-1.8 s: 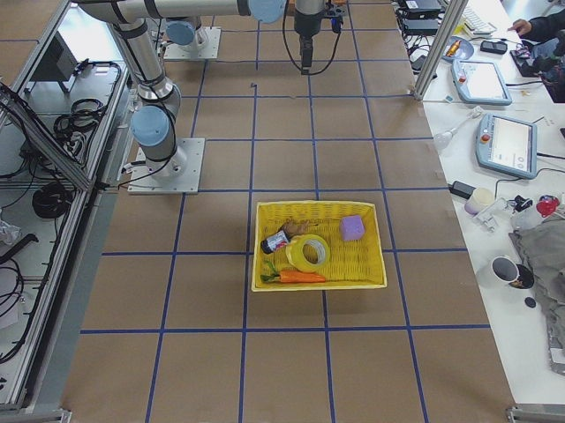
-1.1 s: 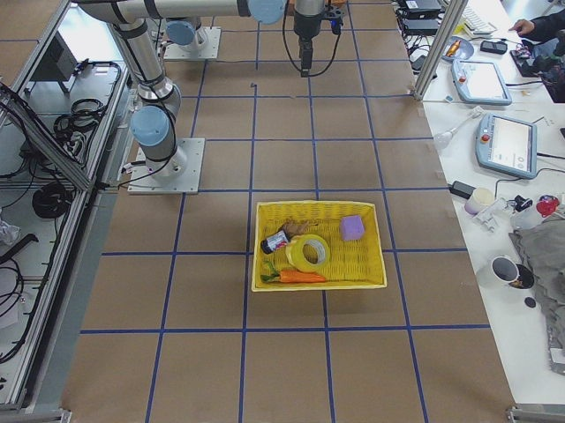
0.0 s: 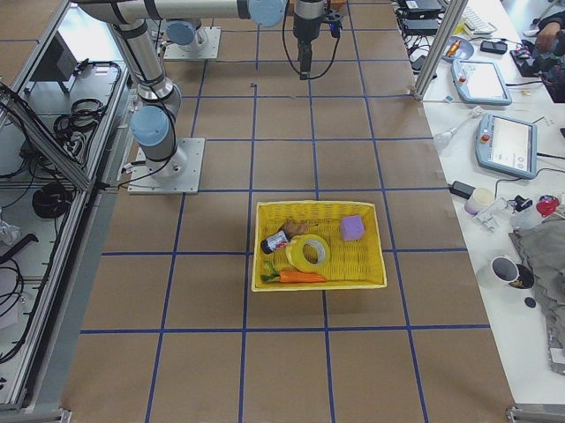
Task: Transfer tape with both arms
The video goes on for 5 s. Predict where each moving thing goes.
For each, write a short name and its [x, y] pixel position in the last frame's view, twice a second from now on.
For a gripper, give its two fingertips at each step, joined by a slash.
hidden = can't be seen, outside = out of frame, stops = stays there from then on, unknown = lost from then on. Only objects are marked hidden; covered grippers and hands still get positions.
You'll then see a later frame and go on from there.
yellow tape roll: [308, 253] [308, 253] [308, 253] [308, 253] [308, 253] [308, 253] [307, 253] [307, 253] [304, 238] [325, 182] [348, 123]
robot's right gripper: [301, 62]/[303, 79] [301, 65]/[302, 81] [305, 71]/[308, 88] [308, 120]/[317, 141] [308, 184]/[319, 209] [304, 211]/[314, 236] [308, 226]/[317, 251] [305, 234]/[310, 251] [300, 219]/[302, 225] [325, 168]/[327, 173] [345, 110]/[346, 114]

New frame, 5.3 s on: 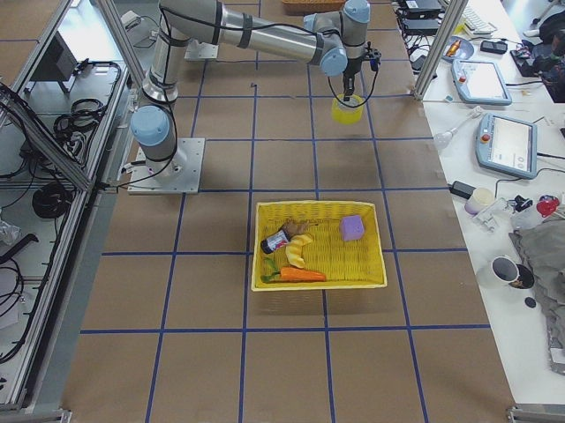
yellow tape roll: [347, 109] [344, 100] [341, 93] [340, 93] [340, 93] [340, 93] [340, 93] [340, 93] [340, 83] [339, 61] [338, 40]
robot's left gripper: outside outside outside outside outside outside/[320, 2] [330, 33]/[334, 43] [334, 63]/[338, 74] [334, 77]/[337, 85] [339, 77]/[340, 80] [341, 42]/[342, 45]
robot's right gripper: [346, 97]/[346, 101] [345, 85]/[345, 88] [344, 82]/[343, 85] [343, 82]/[342, 85] [344, 74]/[342, 83] [345, 61]/[345, 76] [325, 60]/[327, 77] [309, 59]/[312, 76] [306, 61]/[308, 79] stops

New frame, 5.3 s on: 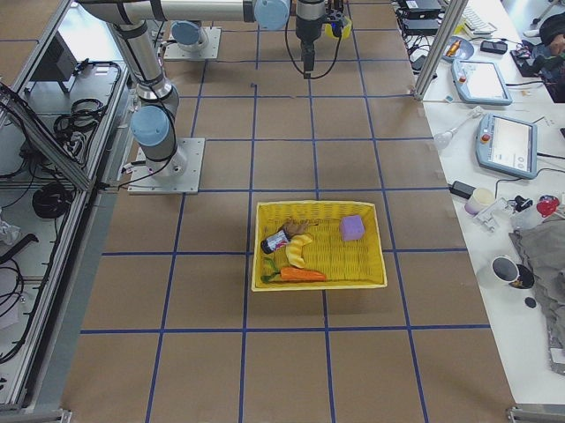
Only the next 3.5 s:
robot's left gripper: [337, 21]/[337, 24] outside outside outside outside outside outside outside

